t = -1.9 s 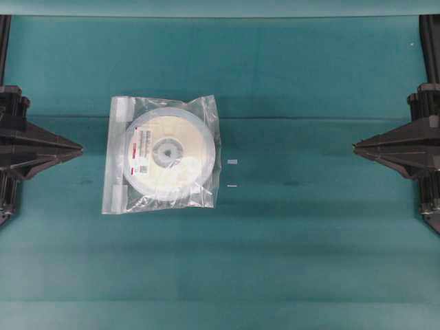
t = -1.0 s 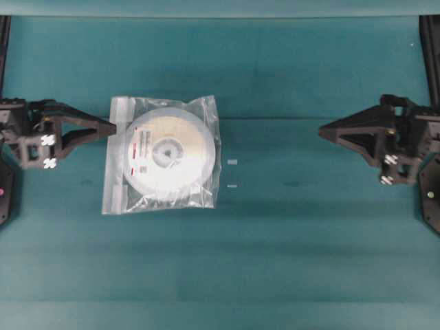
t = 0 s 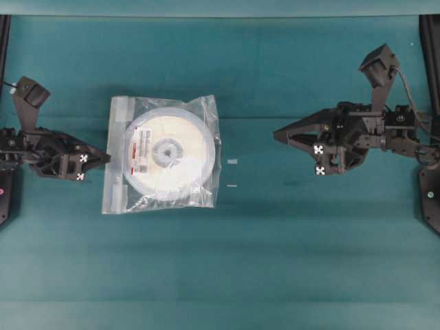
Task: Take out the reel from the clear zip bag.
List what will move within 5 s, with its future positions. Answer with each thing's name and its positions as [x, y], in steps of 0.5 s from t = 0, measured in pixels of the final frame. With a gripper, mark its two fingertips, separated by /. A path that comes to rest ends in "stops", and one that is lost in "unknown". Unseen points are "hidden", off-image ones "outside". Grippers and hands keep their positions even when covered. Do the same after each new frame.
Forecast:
robot's left gripper: [104, 150]/[114, 159] [102, 145]/[118, 157] [113, 142]/[129, 154] [123, 147]/[124, 147] stops
robot's right gripper: [280, 132]/[280, 131] [280, 131]/[281, 130] [280, 132]/[281, 131] [280, 135]/[281, 134] [262, 141]/[274, 138] [212, 145]/[240, 142] [200, 147]/[228, 144] [193, 149]/[221, 145] [191, 148]/[217, 145] [187, 148]/[213, 145] [198, 147]/[202, 147]

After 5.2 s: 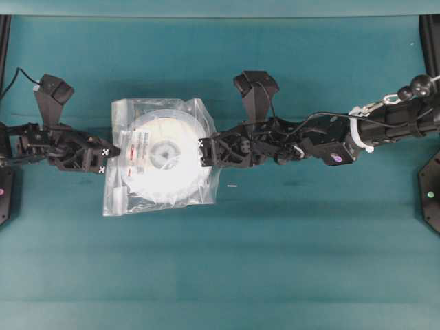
white component reel: [165, 155] [185, 155] [206, 155] [227, 158] [245, 160] [262, 162] [273, 163] [278, 164] stops
robot's right gripper: [200, 148]/[202, 148] [212, 150]/[214, 150] [245, 149]/[247, 149] [267, 153]/[269, 153] [286, 155]/[287, 155] [303, 158]/[304, 158] [314, 159]/[315, 159] [319, 160]/[321, 160] [320, 160]/[321, 160] [319, 160]/[321, 160] [307, 160]/[334, 161]

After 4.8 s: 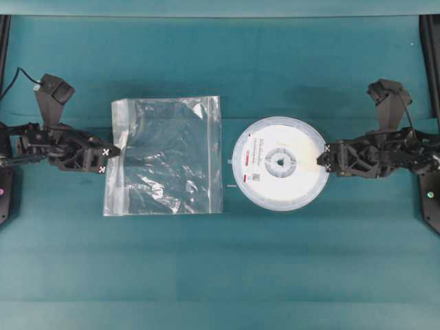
robot's left gripper: [121, 149]/[121, 149] [122, 148]/[123, 148] [115, 145]/[126, 153] [107, 142]/[128, 158] [102, 137]/[123, 153] [97, 130]/[116, 147] [92, 127]/[107, 150] [90, 132]/[100, 163] [89, 124]/[96, 164] [87, 117]/[93, 159] [85, 124]/[87, 168]
robot's right gripper: [313, 159]/[327, 160] [305, 159]/[333, 160] [304, 159]/[332, 160] [304, 159]/[332, 161] [305, 156]/[331, 158] [315, 158]/[338, 160] [317, 154]/[335, 143] [333, 152]/[343, 123] [347, 159]/[353, 118] [350, 159]/[355, 115] [352, 158]/[357, 112]

